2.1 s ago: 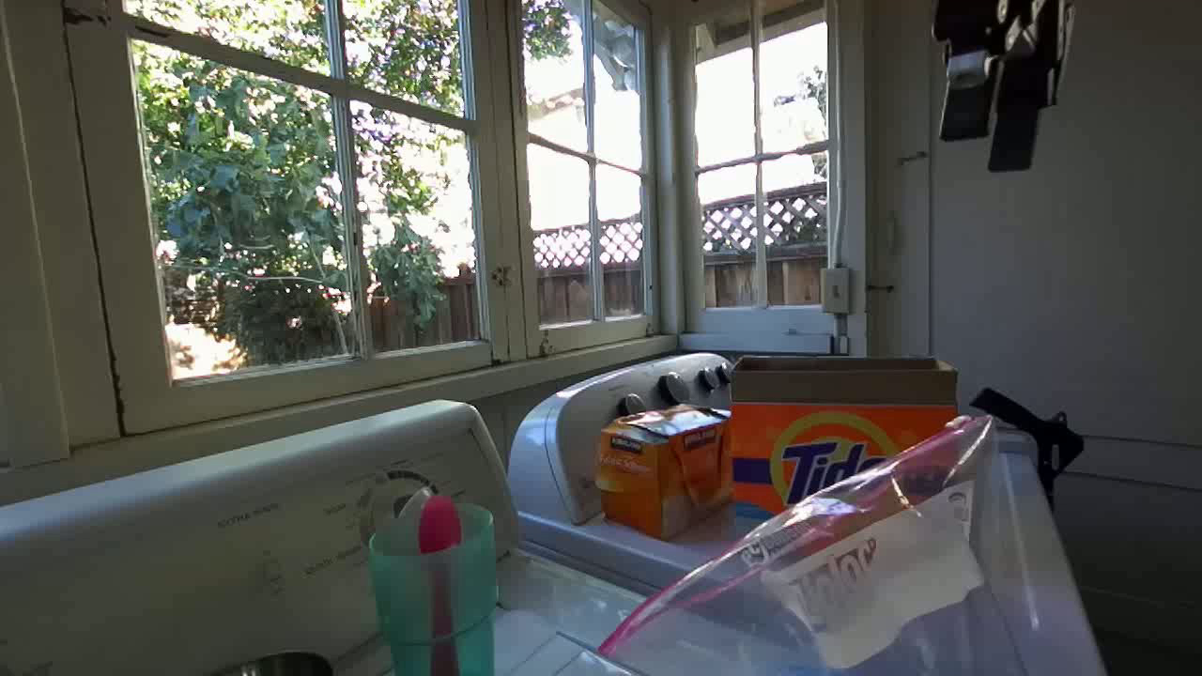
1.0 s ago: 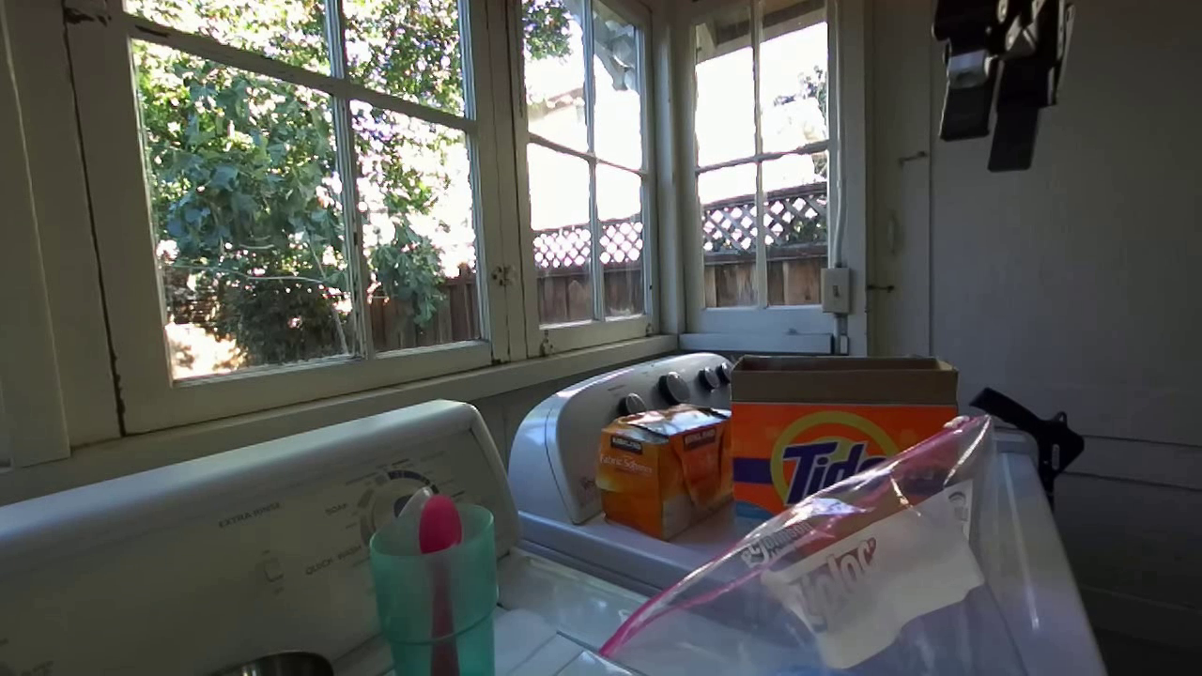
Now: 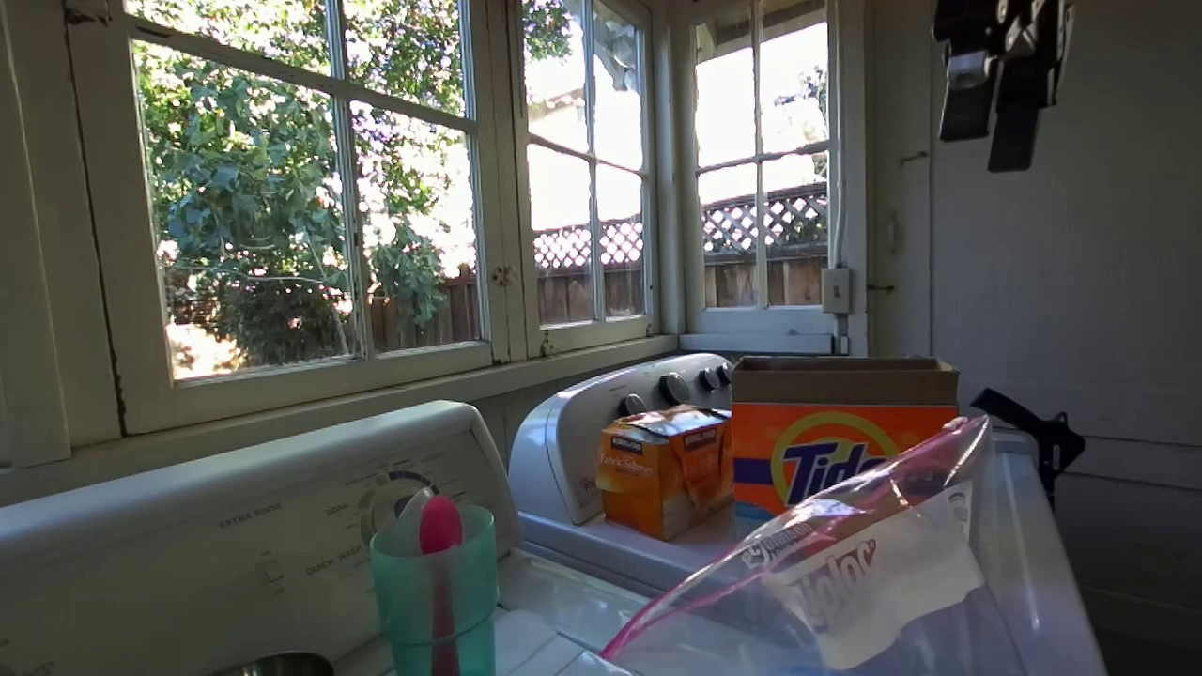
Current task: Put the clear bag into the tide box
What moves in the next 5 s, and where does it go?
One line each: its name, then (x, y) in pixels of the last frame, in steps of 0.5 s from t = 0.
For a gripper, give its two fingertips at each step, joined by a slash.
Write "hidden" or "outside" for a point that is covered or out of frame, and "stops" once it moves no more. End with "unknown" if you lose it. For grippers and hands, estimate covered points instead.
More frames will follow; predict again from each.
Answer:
gripper: (1006, 174)/(967, 147) (1006, 174)/(967, 147) (1006, 174)/(967, 146) (1006, 174)/(967, 146) (988, 176)/(966, 148) (829, 260)/(845, 253) (760, 368)/(836, 395) (853, 500)/(1101, 549) (886, 517)/(1155, 564) (896, 519)/(1119, 569) (816, 443)/(1006, 480)

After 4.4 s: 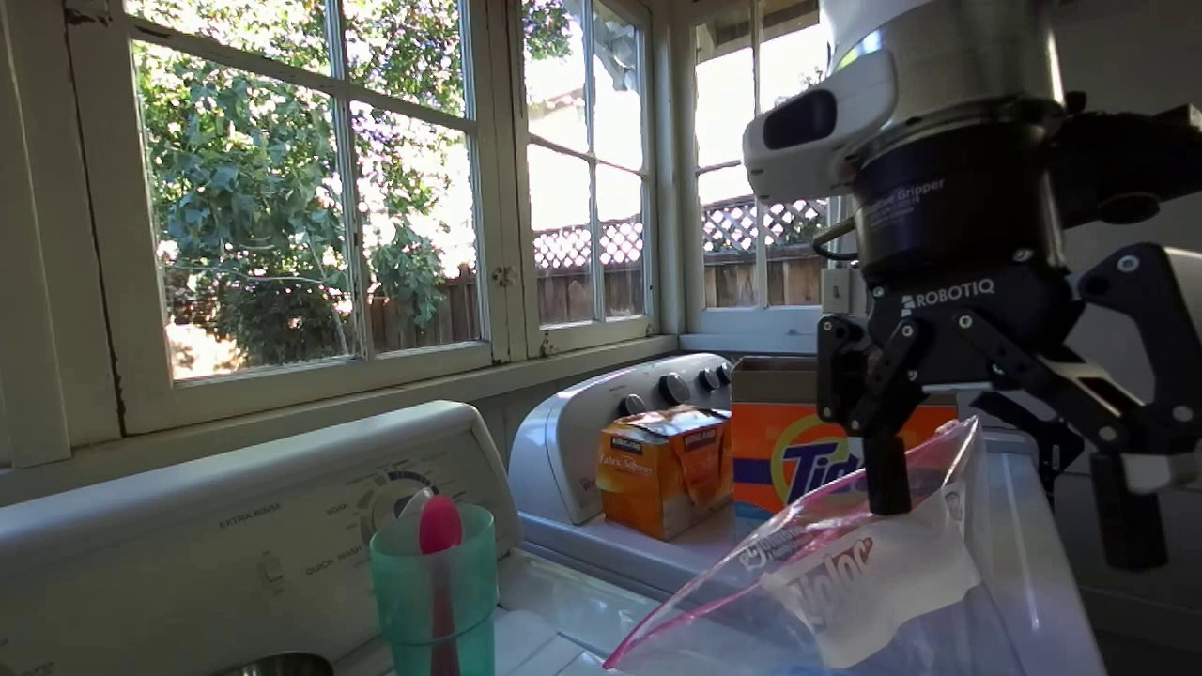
clear Ziploc bag with detergent and blue scoop: (845, 605) (844, 606) (843, 607) (841, 610) (841, 635) (841, 635) (841, 638) (838, 596) (846, 528) (922, 288) (965, 168)
gripper: (898, 518)/(1127, 568) (831, 464)/(1029, 504) (821, 452)/(991, 488) (823, 551)/(989, 607) (867, 635)/outside (868, 636)/outside (900, 653)/(917, 661) (895, 640)/(897, 641) (858, 466)/(859, 466) (925, 216)/(926, 216) (971, 95)/(972, 95)

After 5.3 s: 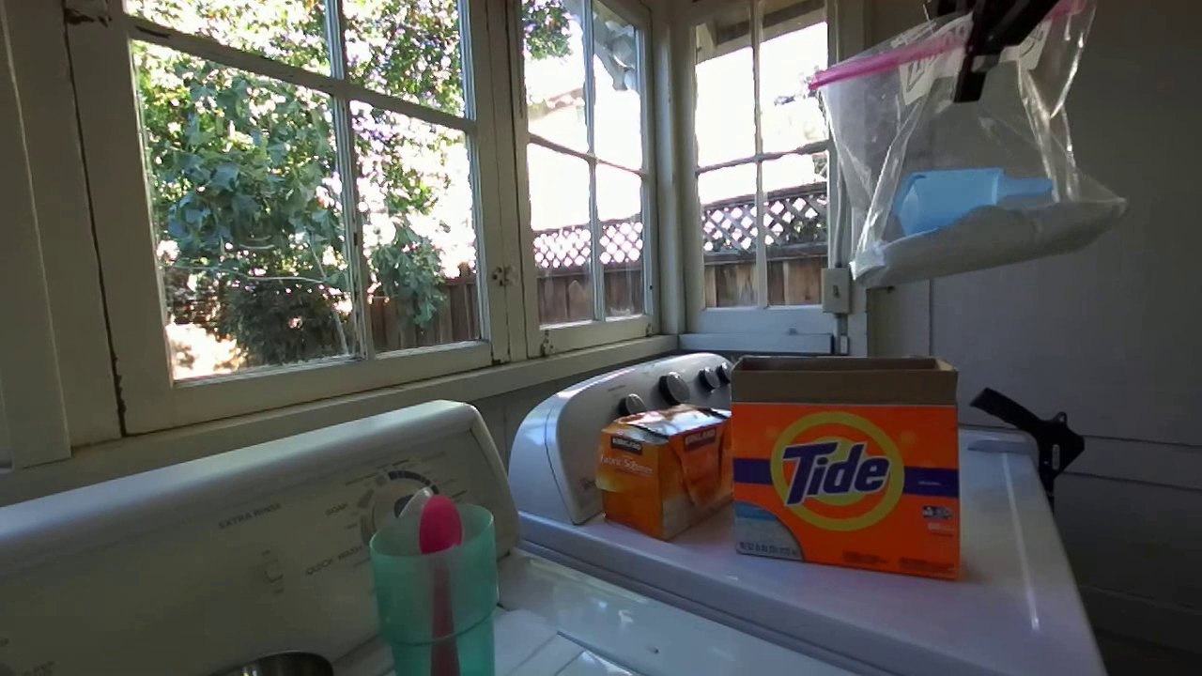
clear Ziploc bag with detergent and blue scoop: (964, 156) (934, 177) (920, 212) (900, 230) (878, 243) (856, 255) (846, 259) (836, 262) (830, 266) (840, 273) (851, 280)
gripper: (964, 103)/(964, 103) (944, 136)/(944, 136) (923, 179)/(923, 180) (905, 198)/(906, 198) (874, 213)/(874, 213) (852, 219)/(852, 220) (825, 211)/(825, 211) (816, 221)/(816, 222) (824, 234)/(824, 234) (842, 244)/(843, 244) (855, 249)/(855, 249)

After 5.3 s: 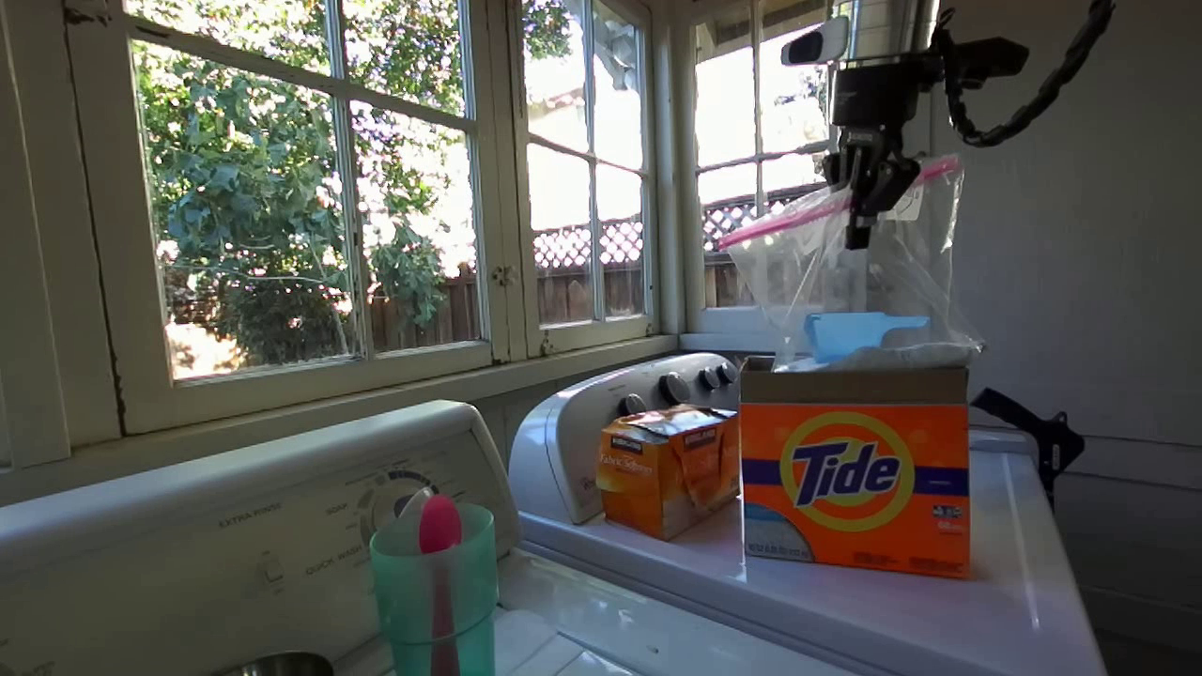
clear Ziploc bag with detergent and blue scoop: (856, 284) (846, 319) (857, 362) (852, 386) (868, 426) (881, 447) (886, 453) stops
orange Tide box: (855, 466) (856, 467) (856, 468) (857, 470) (869, 479) (881, 477) stops
gripper: (855, 249)/(856, 250) (835, 288)/(836, 288) (859, 343)/(859, 343) (861, 358)/(861, 358) (882, 404)/(882, 405) (902, 416)/(902, 417) (891, 402)/(907, 408) (847, 334)/(876, 342) (861, 335)/(891, 340) (875, 356)/(897, 360) (890, 371)/(896, 372)

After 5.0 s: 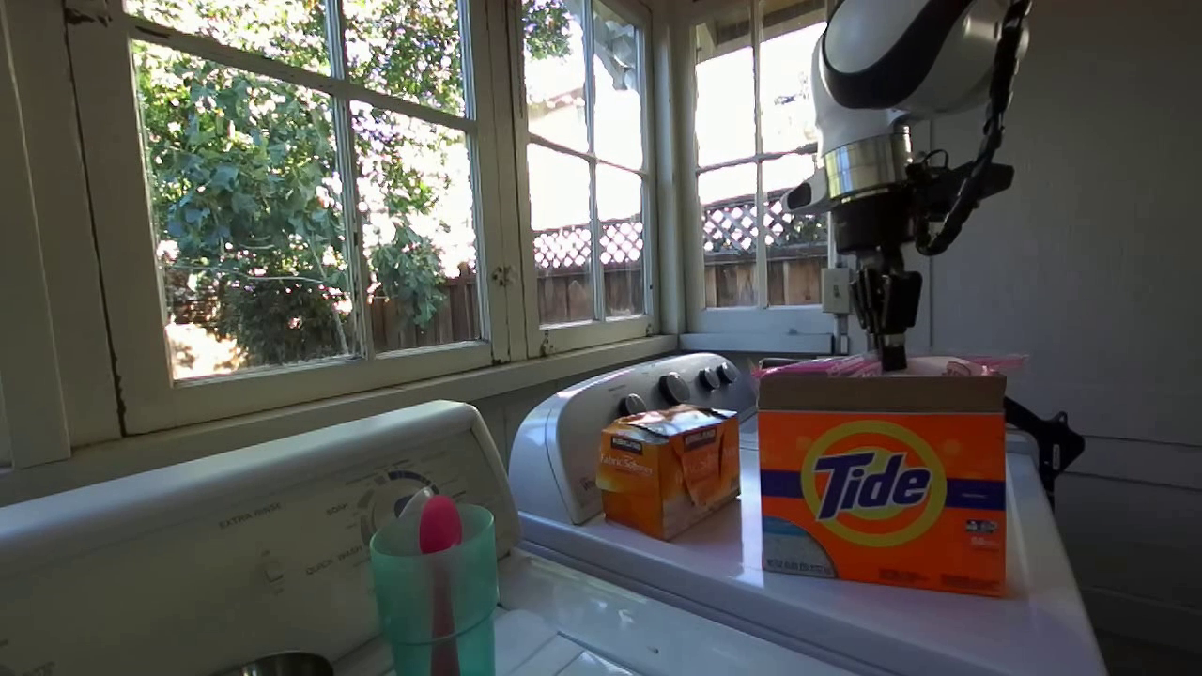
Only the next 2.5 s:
gripper: (890, 371)/(896, 372) (900, 382)/(901, 383) (904, 429)/(905, 430) (891, 425)/(897, 427) (831, 342)/(863, 354) (846, 272)/(884, 288)

